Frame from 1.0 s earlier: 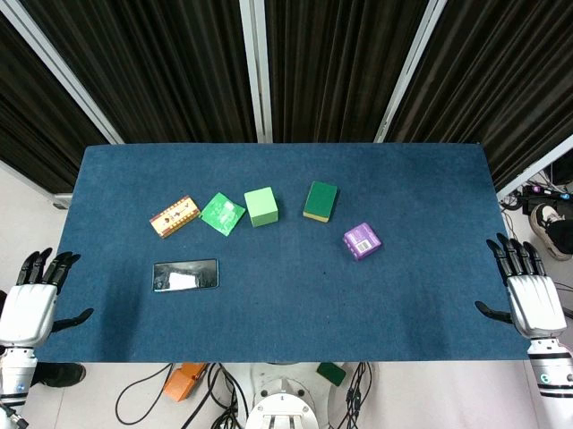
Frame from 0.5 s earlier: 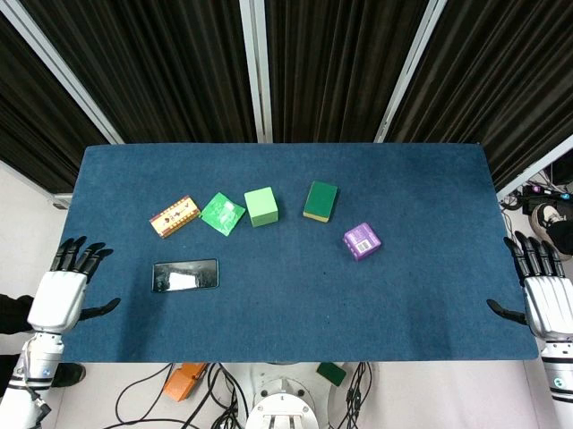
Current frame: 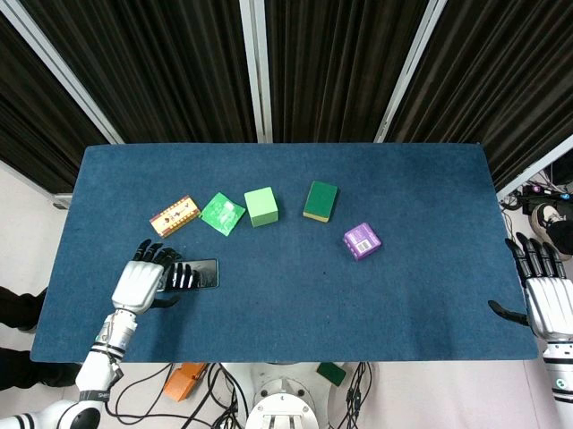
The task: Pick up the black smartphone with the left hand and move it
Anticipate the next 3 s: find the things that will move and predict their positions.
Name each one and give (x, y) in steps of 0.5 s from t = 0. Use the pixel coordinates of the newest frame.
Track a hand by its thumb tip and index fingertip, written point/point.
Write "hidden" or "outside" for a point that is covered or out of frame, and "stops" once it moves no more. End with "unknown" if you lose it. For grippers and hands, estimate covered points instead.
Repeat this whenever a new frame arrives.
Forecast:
black smartphone: (185, 275) (185, 275) (186, 274) (188, 272) (209, 280) (225, 279) (234, 270)
left robot hand: (179, 298)/(180, 256) (189, 300)/(191, 258) (187, 296)/(186, 253) (184, 291)/(186, 251) (201, 295)/(211, 258) (219, 290)/(234, 258) (216, 271)/(226, 240)
right robot hand: (489, 302)/(506, 240) (489, 302)/(506, 240) (489, 302)/(506, 240) (489, 303)/(507, 241) (491, 306)/(510, 243) (494, 308)/(515, 246) (497, 308)/(519, 246)

